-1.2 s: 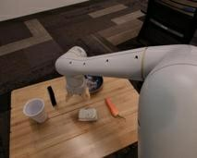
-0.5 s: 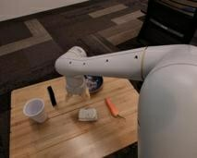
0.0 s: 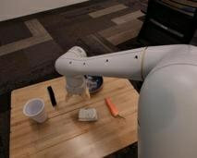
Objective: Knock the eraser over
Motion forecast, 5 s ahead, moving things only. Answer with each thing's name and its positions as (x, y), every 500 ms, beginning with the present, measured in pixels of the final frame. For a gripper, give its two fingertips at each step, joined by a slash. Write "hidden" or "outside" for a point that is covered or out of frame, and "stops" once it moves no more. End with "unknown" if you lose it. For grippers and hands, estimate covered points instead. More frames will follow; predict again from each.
robot's right gripper: (69, 104)/(88, 102) (69, 104)/(88, 102) (69, 104)/(88, 102) (69, 104)/(88, 102) (69, 104)/(88, 102) (69, 104)/(88, 102) (69, 104)/(88, 102) (69, 103)/(88, 101) (67, 102)/(85, 99) (64, 100)/(82, 96) (63, 99)/(80, 94)

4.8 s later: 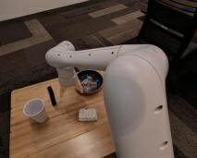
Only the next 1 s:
robot's right gripper: (64, 99)/(81, 94) (61, 98)/(78, 92) (55, 97)/(72, 90)

